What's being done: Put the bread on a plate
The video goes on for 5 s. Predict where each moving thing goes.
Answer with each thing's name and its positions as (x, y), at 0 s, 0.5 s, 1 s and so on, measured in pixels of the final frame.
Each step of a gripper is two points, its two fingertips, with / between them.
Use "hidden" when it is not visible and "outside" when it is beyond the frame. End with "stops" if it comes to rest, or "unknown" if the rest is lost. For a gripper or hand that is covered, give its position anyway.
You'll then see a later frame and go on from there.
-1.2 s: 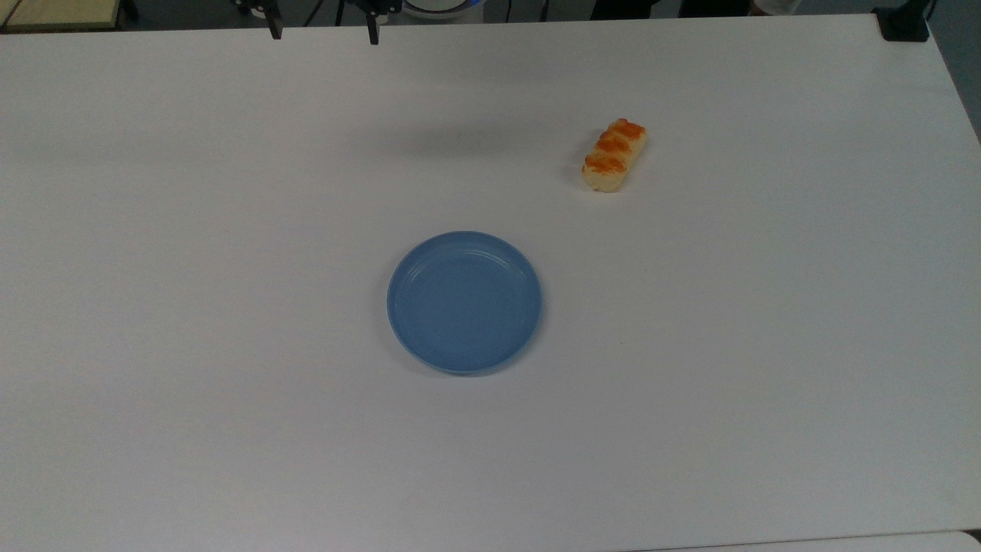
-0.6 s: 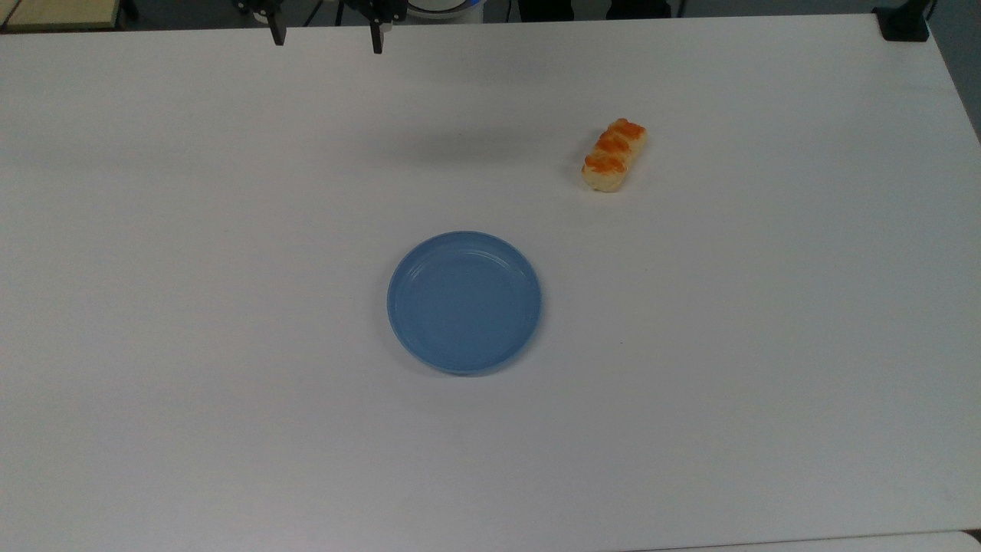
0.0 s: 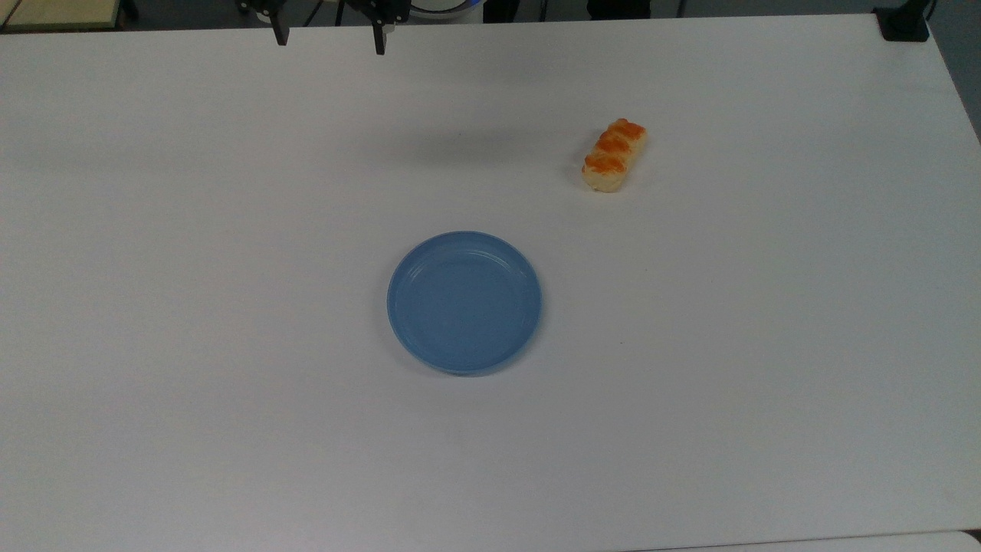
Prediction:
gripper: (288, 43)/(376, 51) (286, 40)/(374, 49) (285, 24)/(373, 34) (323, 19)/(411, 26) (372, 25)/(456, 36) (492, 62)/(565, 81) (549, 96)/(612, 114) (574, 113)/(632, 135) (588, 128)/(644, 149) (596, 140)/(649, 159) (611, 152)/(637, 161)

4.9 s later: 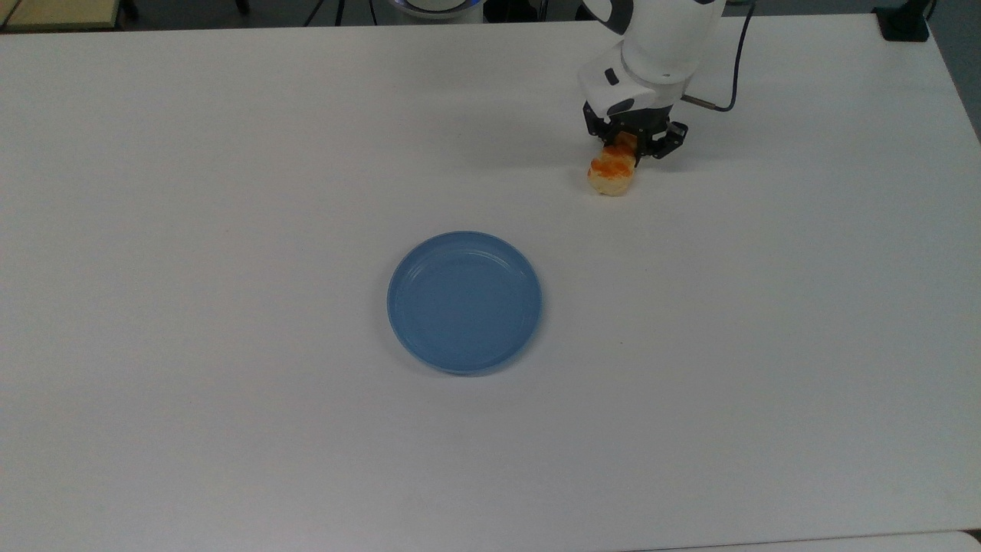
golden bread roll: (619, 158) (597, 173) (558, 193) (501, 233) (468, 247) (455, 257) (456, 280) stops
gripper: (608, 150)/(638, 161) (611, 160)/(636, 169) (553, 187)/(580, 197) (496, 229)/(522, 241) (451, 229)/(477, 240) (442, 248)/(466, 258) (436, 265)/(480, 284) (409, 253)/(472, 284) (315, 89)/(394, 122) outside (247, 27)/(338, 44)

